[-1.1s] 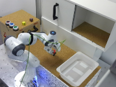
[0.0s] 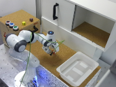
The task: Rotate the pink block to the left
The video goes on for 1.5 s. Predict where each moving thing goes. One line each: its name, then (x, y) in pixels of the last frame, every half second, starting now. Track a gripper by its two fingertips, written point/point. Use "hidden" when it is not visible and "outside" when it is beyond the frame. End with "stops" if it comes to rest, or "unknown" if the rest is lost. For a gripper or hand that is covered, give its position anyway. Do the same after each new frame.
gripper: (56, 51)/(52, 47) (56, 51)/(53, 48) (55, 47)/(53, 46) (54, 45)/(51, 45)

